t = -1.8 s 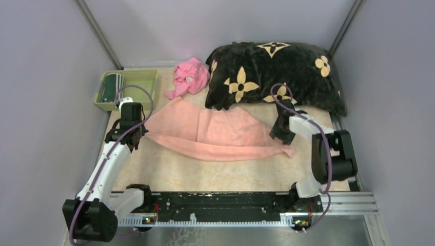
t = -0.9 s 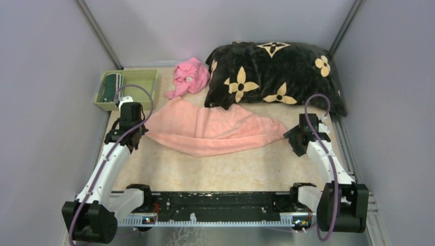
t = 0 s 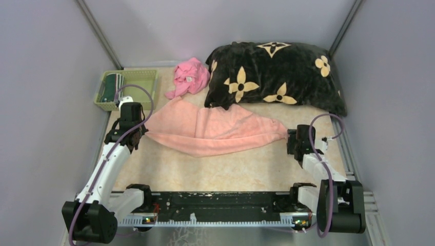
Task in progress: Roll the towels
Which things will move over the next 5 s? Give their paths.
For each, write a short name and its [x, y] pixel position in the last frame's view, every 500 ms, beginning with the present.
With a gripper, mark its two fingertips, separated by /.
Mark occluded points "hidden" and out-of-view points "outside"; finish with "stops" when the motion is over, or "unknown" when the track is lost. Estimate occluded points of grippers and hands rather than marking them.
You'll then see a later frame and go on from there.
salmon pink towel: [213, 129] [214, 129] [213, 129] [213, 129] [213, 129] [214, 129] [215, 127] [222, 109] [224, 118] [220, 143] [225, 144]
robot's left gripper: [137, 128]/[137, 128] [137, 128]/[137, 128] [137, 128]/[137, 128] [138, 128]/[138, 128] [138, 128]/[138, 128] [138, 128]/[138, 128] [138, 128]/[138, 128] [127, 98]/[127, 98] [88, 72]/[88, 72] [91, 101]/[91, 101] [144, 112]/[144, 112]
robot's right gripper: [290, 131]/[289, 143] [297, 128]/[297, 136] [292, 122]/[294, 128] [284, 133]/[287, 146] [285, 129]/[286, 140] [294, 129]/[294, 134] [295, 128]/[296, 128] [320, 87]/[320, 88] [354, 74]/[354, 75] [350, 101]/[350, 101] [312, 117]/[313, 117]

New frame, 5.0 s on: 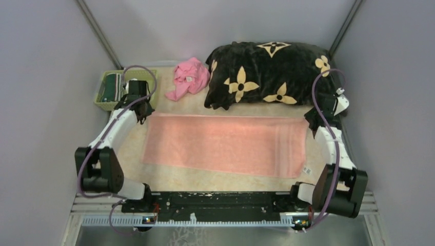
robot's left gripper: [145, 113]/[145, 113] [149, 103]/[149, 103] [145, 102]/[145, 102] [142, 110]/[142, 110] [139, 130]/[139, 130] [139, 142]/[139, 142] [142, 153]/[142, 153] [140, 152]/[140, 152] [142, 156]/[142, 156] [139, 163]/[143, 154] [129, 145]/[140, 130]
robot's right gripper: [312, 116]/[312, 116] [310, 106]/[310, 107] [309, 99]/[309, 99] [311, 112]/[312, 113] [313, 136]/[313, 137] [312, 149]/[313, 150] [307, 162]/[308, 164] [310, 161]/[311, 162] [310, 161]/[311, 162] [308, 157]/[313, 169] [312, 137]/[321, 152]

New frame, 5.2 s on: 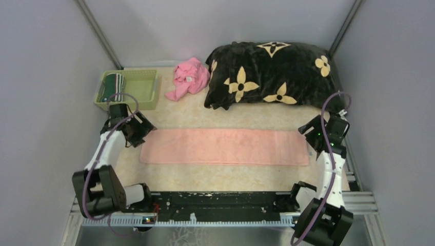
salmon pink towel: [225, 147] [225, 146] [226, 142] [226, 142] [226, 141] [226, 141] [226, 141] [226, 141] [229, 141] [240, 140] [244, 140]
robot's left gripper: [145, 140]/[156, 128] [151, 135]/[161, 127] [151, 133]/[160, 124] [149, 129]/[160, 120] [151, 133]/[162, 125] [148, 124]/[164, 118] [150, 123]/[167, 119] [151, 122]/[168, 119] [150, 122]/[168, 119] [155, 122]/[173, 119] [174, 139]/[188, 134]
robot's right gripper: [301, 129]/[311, 141] [292, 128]/[301, 139] [295, 121]/[304, 132] [289, 114]/[297, 122] [290, 117]/[298, 126] [299, 124]/[311, 131] [302, 136]/[312, 141] [298, 139]/[305, 141] [312, 141]/[313, 141] [326, 120]/[326, 120] [266, 123]/[267, 123]

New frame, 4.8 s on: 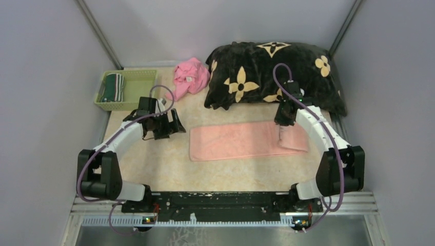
salmon pink towel: [248, 140] [239, 140] [233, 141] [231, 141] [229, 142] [228, 142] [228, 141] [228, 141] [226, 141] [219, 144] [217, 144]
robot's left gripper: [171, 136]/[185, 131] [181, 144]/[192, 139] [187, 147]/[192, 144] [188, 147]/[193, 145] [189, 147]/[193, 145] [189, 147]/[193, 145] [177, 147]/[187, 143] [189, 139]/[200, 136] [194, 154]/[199, 153] [179, 152]/[189, 147] [187, 135]/[194, 132]
robot's right gripper: [278, 123]/[279, 124] [231, 125]/[231, 125] [214, 132]/[214, 132] [207, 135]/[207, 135] [202, 136]/[203, 136] [197, 138]/[200, 139] [202, 134]/[215, 136] [247, 137]/[259, 141] [253, 143]/[264, 148] [252, 137]/[262, 141] [241, 119]/[249, 123]

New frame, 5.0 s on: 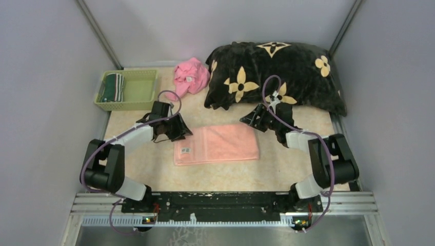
salmon pink towel: [217, 144] [215, 145] [213, 145] [211, 146] [208, 147] [207, 150] [207, 154] [209, 152] [213, 148] stops
robot's left gripper: [185, 137]/[192, 133] [179, 141]/[186, 135] [181, 145]/[190, 139] [175, 150]/[184, 143] [167, 153]/[179, 145] [168, 147]/[180, 141] [176, 120]/[191, 117] [175, 154]/[190, 149] [203, 132]/[217, 132] [204, 121]/[219, 124] [180, 142]/[196, 140]
robot's right gripper: [241, 119]/[248, 123] [244, 125]/[249, 129] [237, 134]/[242, 137] [241, 139]/[248, 141] [228, 122]/[237, 120] [233, 145]/[242, 142] [229, 167]/[239, 162] [229, 167]/[239, 162] [218, 178]/[227, 173] [225, 160]/[236, 156] [222, 162]/[231, 157]

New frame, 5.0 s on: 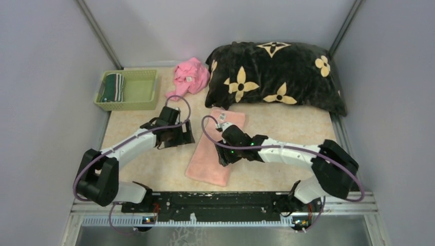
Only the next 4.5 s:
salmon pink towel: [216, 147] [212, 143] [208, 140] stops
robot's left gripper: [178, 144]/[194, 141] [164, 146]/[180, 137] [166, 157]/[180, 147] [169, 164]/[182, 154] [175, 167]/[186, 157] [176, 171]/[187, 161] [175, 162]/[178, 160] [176, 161]/[177, 161] [176, 161]/[176, 161] [171, 156]/[178, 151]
robot's right gripper: [220, 162]/[229, 157] [198, 152]/[208, 147] [195, 166]/[203, 158] [200, 177]/[207, 170] [202, 174]/[206, 170] [201, 174]/[201, 173] [200, 175]/[200, 175] [195, 179]/[200, 173] [197, 177]/[199, 175] [201, 175]/[201, 174]

